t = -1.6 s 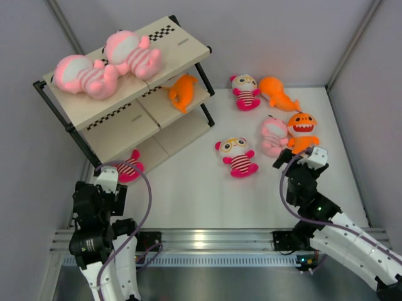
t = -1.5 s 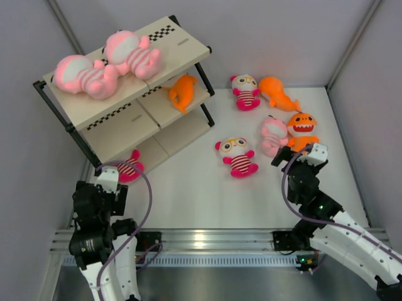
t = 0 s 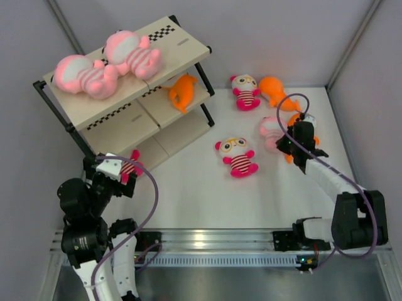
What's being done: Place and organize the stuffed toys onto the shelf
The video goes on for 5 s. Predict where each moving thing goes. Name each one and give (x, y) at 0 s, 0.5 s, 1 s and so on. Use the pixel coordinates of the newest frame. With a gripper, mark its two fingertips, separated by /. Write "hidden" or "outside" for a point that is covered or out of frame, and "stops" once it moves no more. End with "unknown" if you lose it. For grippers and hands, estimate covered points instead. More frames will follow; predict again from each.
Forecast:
pink striped plush toy: (273, 134) (228, 82) (189, 39) (183, 26) (180, 8) (170, 30) (176, 27) stops
pink striped plush toy: (132, 55) (132, 54) (128, 52) (113, 44) stops
robot's left gripper: (109, 160)/(136, 171) (112, 161)/(139, 171) (112, 161)/(139, 171) (112, 162)/(139, 172) (112, 162)/(139, 172) (112, 163)/(139, 172) (104, 152)/(129, 161) (89, 109)/(118, 121) (88, 44)/(115, 53) (145, 41)/(171, 56) (135, 42)/(157, 53)
robot's right gripper: (279, 141)/(279, 142) (266, 58)/(266, 58) (213, 33)/(214, 33) (215, 26)/(216, 27) (196, 15)/(196, 15) (184, 30)/(193, 32) (203, 27)/(220, 28) (203, 31)/(220, 30) (210, 73)/(226, 72) (215, 92)/(232, 91) (216, 98)/(233, 97)

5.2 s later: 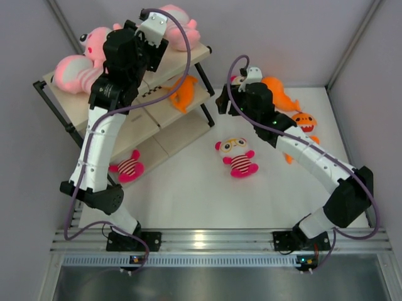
pink striped plush toy: (176, 28) (176, 28) (176, 28) (176, 28) (176, 28) (175, 27) (175, 27) (174, 28) (170, 32) (167, 34) (167, 34)
pink striped plush toy: (113, 46) (112, 46) (116, 46) (118, 55) (120, 58) (120, 58) (118, 58) (119, 57) (122, 54) (124, 51) (126, 48)
pink striped plush toy: (85, 77) (85, 77) (85, 77) (81, 82) stops
robot's left gripper: (135, 40)/(155, 49) (137, 41)/(149, 47) (146, 49)/(146, 49) (140, 61)/(140, 61) (146, 68)/(146, 68) (140, 68)/(143, 71) (137, 66)/(141, 71) (146, 67)/(147, 68) (151, 68)/(152, 68) (138, 62)/(148, 74) (124, 54)/(138, 69)
robot's right gripper: (217, 100)/(234, 99) (219, 101)/(237, 99) (221, 102)/(239, 101) (222, 103)/(239, 101) (213, 53)/(231, 53) (190, 39)/(205, 42) (184, 28)/(198, 32) (187, 33)/(190, 33) (182, 34)/(184, 33) (181, 42)/(192, 38) (184, 35)/(200, 29)

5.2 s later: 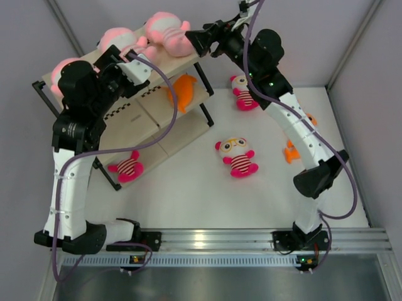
orange shark plush: (302, 135) (302, 135) (302, 135) (302, 135) (304, 135) (276, 92) (184, 113) (150, 116) (152, 102) stops
robot's left gripper: (120, 53)/(138, 71) (117, 64)/(141, 88) (106, 80)/(134, 103) (105, 158)/(129, 177) (110, 182)/(131, 198) (111, 191)/(133, 205) (109, 193)/(132, 205) stops
robot's right gripper: (187, 33)/(203, 26) (248, 47)/(267, 43) (299, 137)/(315, 149) (296, 146)/(308, 158) (303, 153)/(304, 153) (295, 106)/(296, 106) (193, 127)/(194, 127) (168, 134)/(169, 134) (160, 116)/(161, 116) (150, 113)/(161, 113) (205, 90)/(221, 89)

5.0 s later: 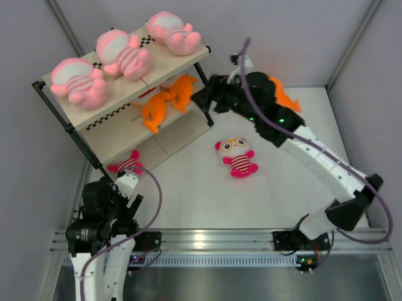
orange shark plush: (277, 95) (277, 95) (276, 94) (272, 90) (271, 76) (199, 123) (154, 162) (146, 168) stops
robot's left gripper: (109, 195)/(131, 207) (105, 190)/(128, 202) (110, 183)/(130, 198) (107, 177)/(128, 193) (109, 172)/(132, 188) (108, 171)/(130, 191) (115, 171)/(126, 194) (114, 169)/(122, 191) (109, 168)/(116, 189) (110, 154)/(116, 176) (119, 160)/(120, 162)
robot's right gripper: (193, 96)/(209, 95) (289, 102)/(305, 105) (277, 99)/(293, 94) (277, 102)/(278, 102) (288, 80)/(289, 80) (209, 147)/(209, 147) (169, 180)/(170, 179) (165, 179)/(165, 179) (165, 177)/(165, 176) (163, 179)/(163, 178) (160, 182)/(160, 181)

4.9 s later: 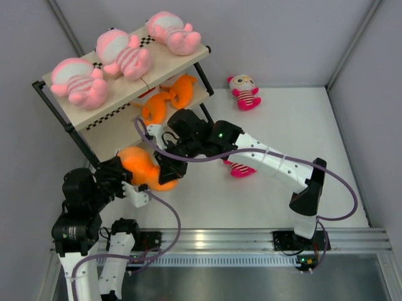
orange shark plush: (144, 169) (151, 172) (160, 176) (162, 177) (161, 179) (160, 153) (127, 143) (122, 133) (118, 121) (116, 123) (118, 128)
robot's left gripper: (119, 158)/(120, 165) (124, 166)/(125, 167) (134, 181)/(135, 183) (140, 185)/(141, 187) (140, 186)/(142, 188) (82, 188)/(114, 198) (50, 212)/(88, 208) (49, 216)/(87, 211) stops
robot's right gripper: (160, 182)/(161, 181) (167, 184)/(170, 171) (188, 182)/(192, 158) (187, 188)/(184, 162) (176, 176)/(176, 175) (175, 164)/(176, 163) (137, 153)/(138, 153) (112, 129)/(113, 130) (106, 130)/(119, 137) (108, 131)/(130, 137) (109, 132)/(129, 138)

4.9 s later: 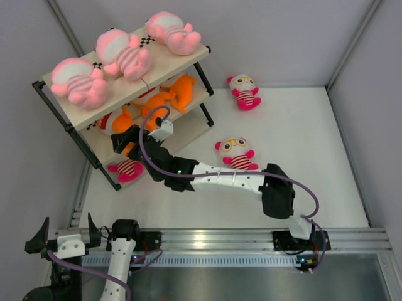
orange shark plush: (117, 127) (120, 131) (121, 133) (114, 129) (109, 123) (110, 121) stops
magenta panda plush with glasses: (237, 157) (237, 157) (237, 157) (237, 157) (237, 157) (237, 157) (237, 157) (237, 157) (237, 157) (226, 145) (188, 140)
robot's left gripper: (49, 217)/(88, 213) (47, 219)/(86, 215) (48, 219)/(87, 215) (49, 218)/(88, 215) (49, 218)/(88, 215) (49, 219)/(88, 215) (60, 214)/(96, 213) (79, 207)/(109, 210) (89, 206)/(116, 211) (96, 204)/(121, 210) (99, 194)/(125, 200)
robot's right gripper: (113, 136)/(134, 141) (115, 139)/(137, 144) (125, 143)/(142, 146) (126, 144)/(127, 144) (107, 128)/(118, 132) (115, 130)/(129, 135) (136, 145)/(152, 146) (248, 154)/(265, 159) (247, 168)/(258, 171) (239, 156)/(239, 156) (193, 149)/(193, 149)

